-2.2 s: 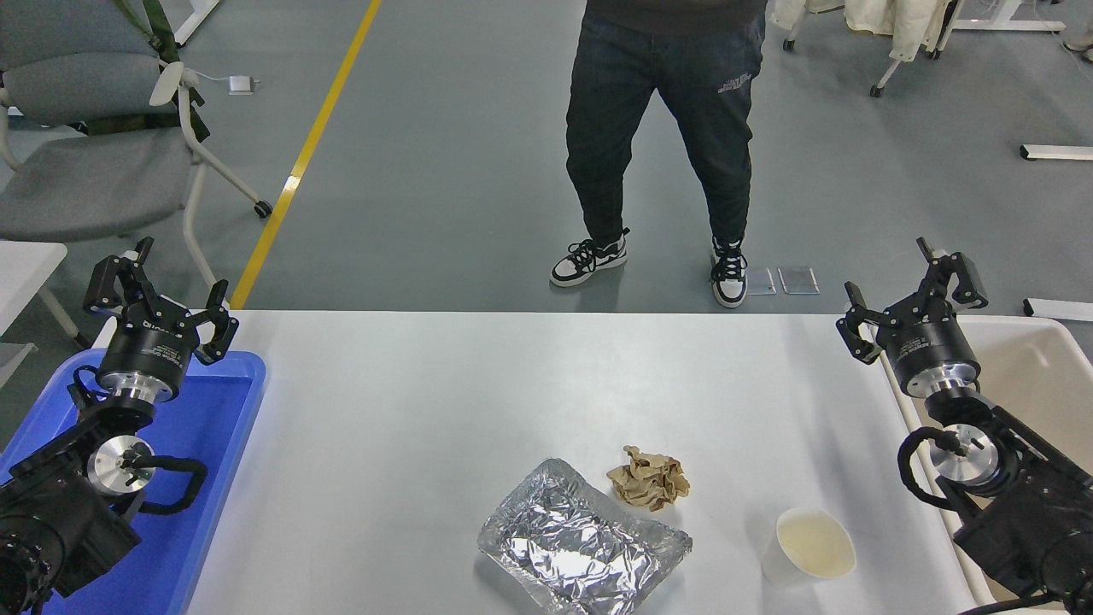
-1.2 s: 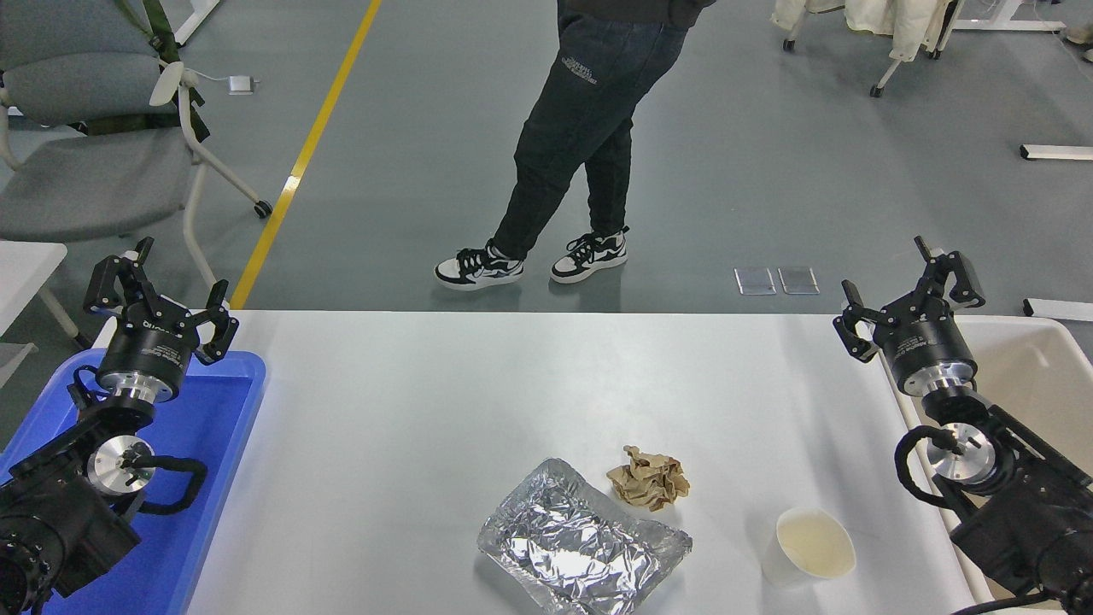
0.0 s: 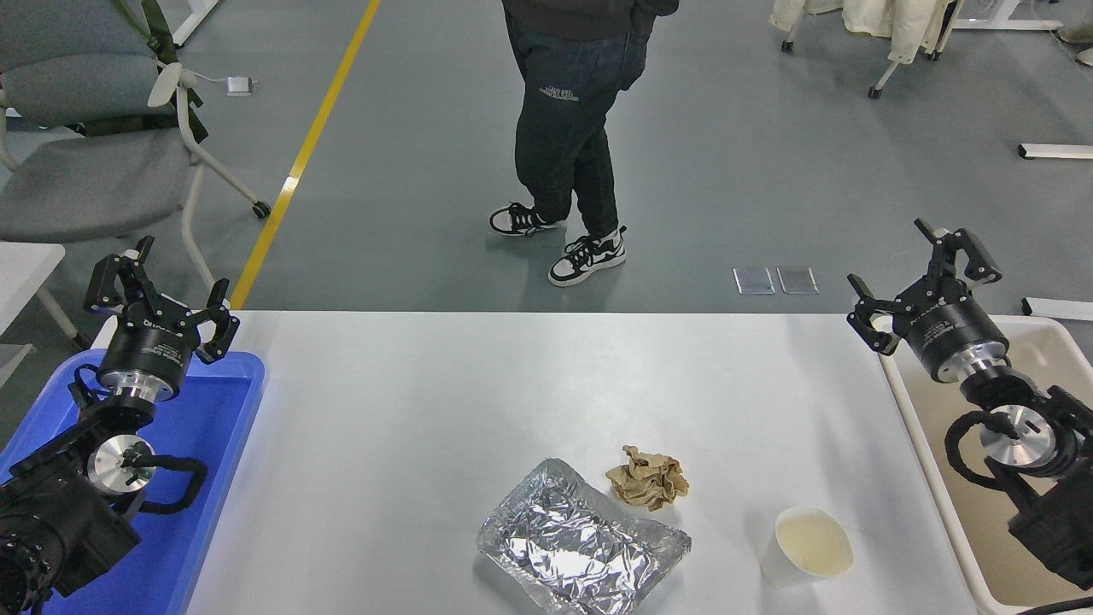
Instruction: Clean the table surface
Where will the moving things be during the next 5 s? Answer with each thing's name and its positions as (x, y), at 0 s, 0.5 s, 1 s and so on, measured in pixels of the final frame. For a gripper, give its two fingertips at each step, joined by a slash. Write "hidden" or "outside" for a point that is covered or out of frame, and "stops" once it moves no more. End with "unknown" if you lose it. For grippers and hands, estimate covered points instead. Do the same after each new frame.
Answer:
white paper cup: (808, 548) (808, 548) (808, 548) (808, 548) (808, 548) (808, 548) (796, 541) (785, 523) (803, 470) (852, 394) (919, 346)
right gripper: (850, 275)/(917, 220) (828, 318)/(849, 263) (819, 378)/(792, 330) (855, 455)/(806, 421) (873, 511)/(817, 486) (860, 547)/(811, 531) (838, 550)/(808, 539) (822, 535)/(808, 528) (840, 482)/(827, 477) (892, 404)/(880, 399) (964, 358)/(950, 351)

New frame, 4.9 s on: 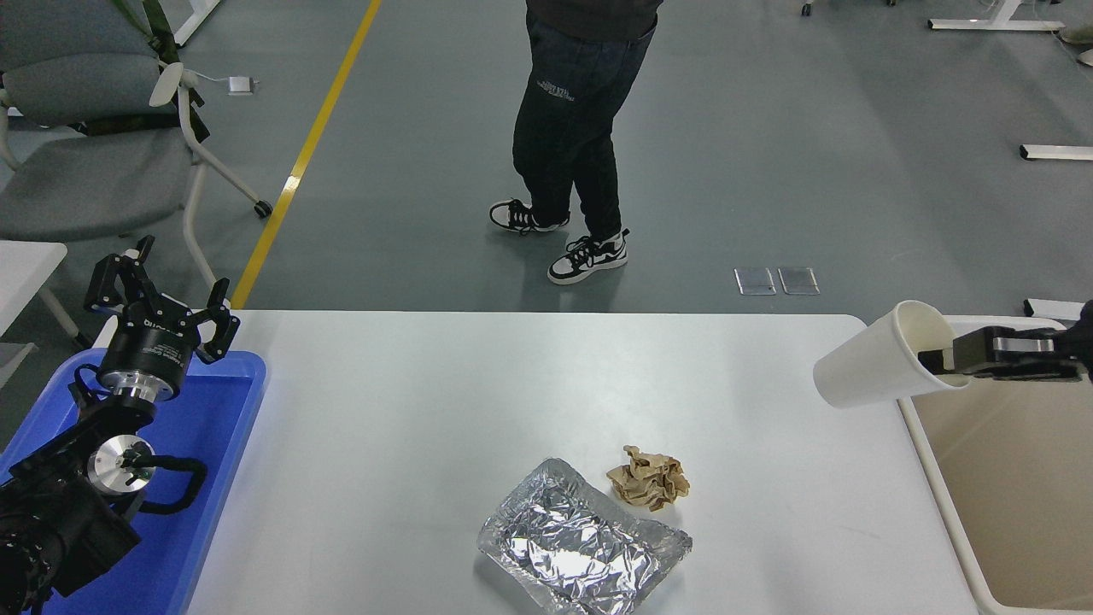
white paper cup: (888, 355) (1015, 315) (1085, 346) (1090, 405) (1082, 434) (1071, 442) hidden hidden hidden hidden hidden
right gripper: (932, 366)/(919, 359) (1061, 335)/(1047, 325) outside outside outside (1088, 466)/(1075, 447) (1087, 473)/(1066, 439) (1091, 448)/(1077, 415) (1064, 470)/(1064, 432) (964, 345)/(1036, 297) (876, 288)/(949, 244)

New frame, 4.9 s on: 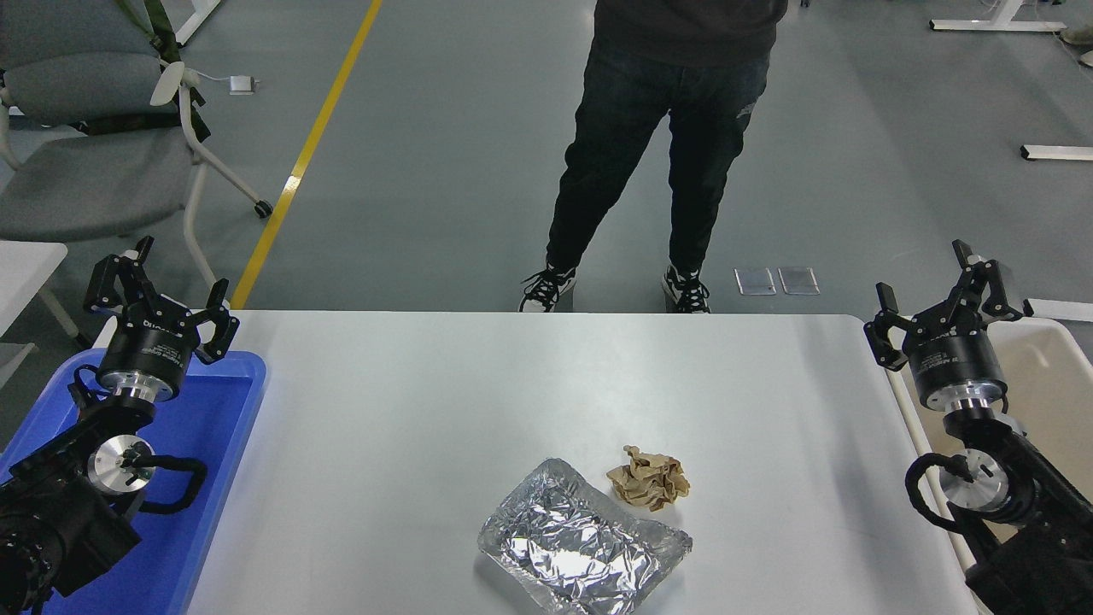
right gripper: (881, 285)/(956, 243) (853, 299)/(919, 249) (808, 294)/(847, 228) (761, 331)/(754, 267) (710, 429)/(671, 387) (679, 533)/(640, 507) (685, 597)/(647, 569) (667, 596)/(627, 561) (659, 595)/(620, 559) (645, 593)/(621, 571) (643, 591)/(631, 579)

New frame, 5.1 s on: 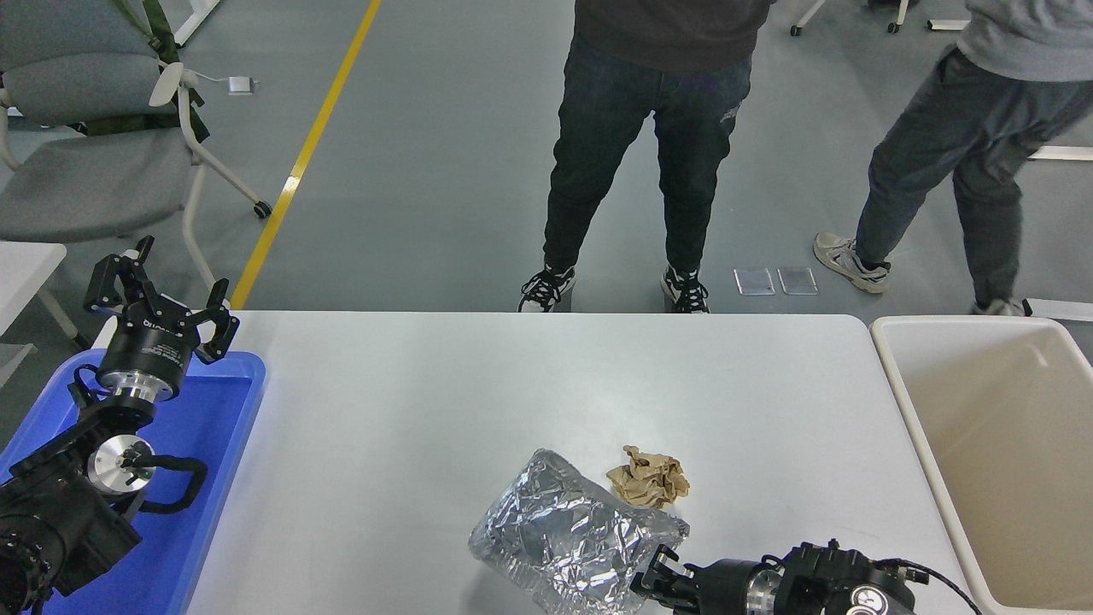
aluminum foil tray: (576, 538) (605, 497) (675, 420) (757, 362) (830, 341) (944, 301) (1046, 303) (1085, 368) (1077, 419) (1069, 424) (1030, 448)
right gripper: (644, 591)/(634, 581) (674, 551)/(664, 542) (747, 470)/(737, 461) (835, 410)/(825, 401) (914, 386)/(903, 377) (965, 367)/(953, 359) outside outside outside outside outside

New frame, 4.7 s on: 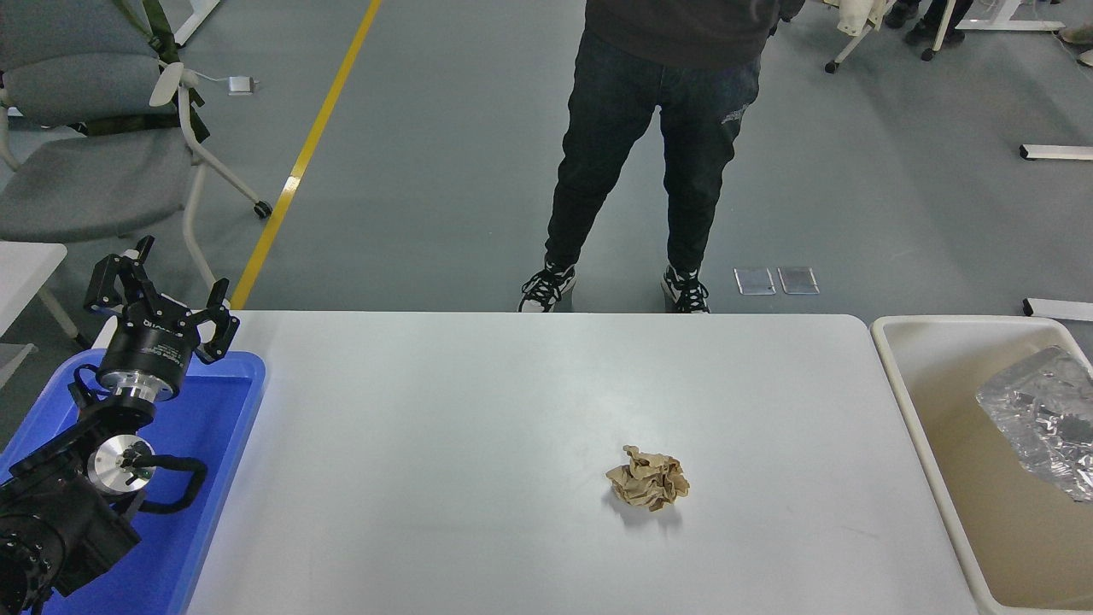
aluminum foil tray: (1067, 424) (1008, 463) hidden hidden hidden hidden hidden hidden hidden hidden hidden
right gripper: outside outside outside outside (1014, 316)/(1083, 256) (908, 314)/(983, 268) (885, 304)/(950, 251) (835, 309)/(859, 235) (797, 369)/(762, 319) (707, 402)/(661, 380) (655, 449)/(615, 451)

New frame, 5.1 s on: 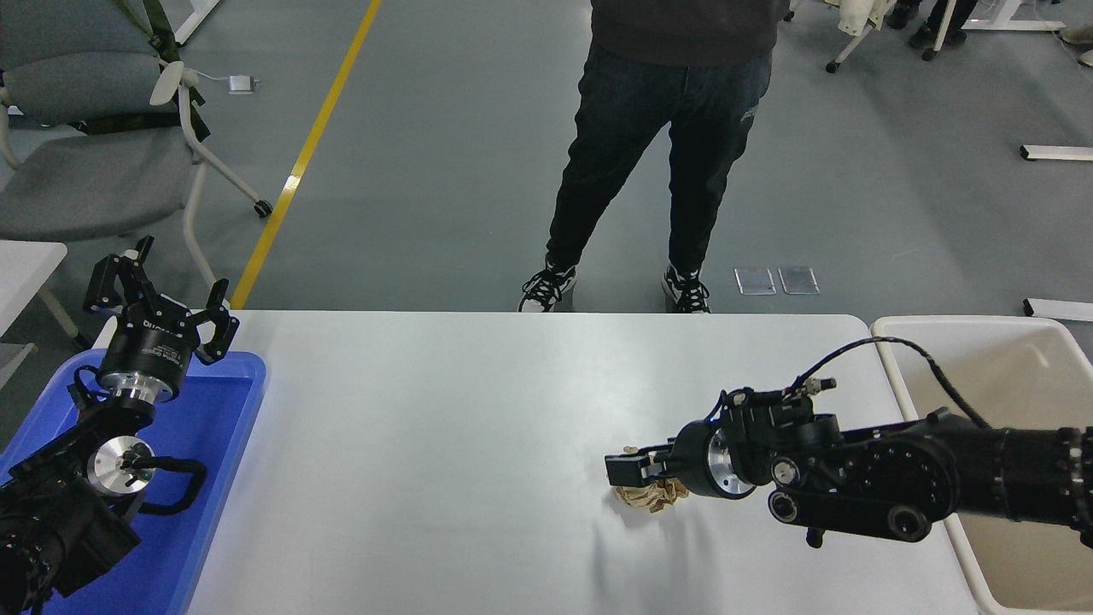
crumpled brown paper: (649, 480) (649, 480) (649, 480) (646, 480) (652, 461) (683, 391) (737, 287) (851, 219) (1020, 251) hidden hidden
right gripper: (646, 461)/(608, 470) (642, 461)/(610, 483) (650, 468)/(616, 497) (644, 479)/(628, 500) (650, 466)/(645, 481) (684, 394)/(679, 404) (734, 288)/(726, 287) (844, 221)/(834, 214) outside outside outside

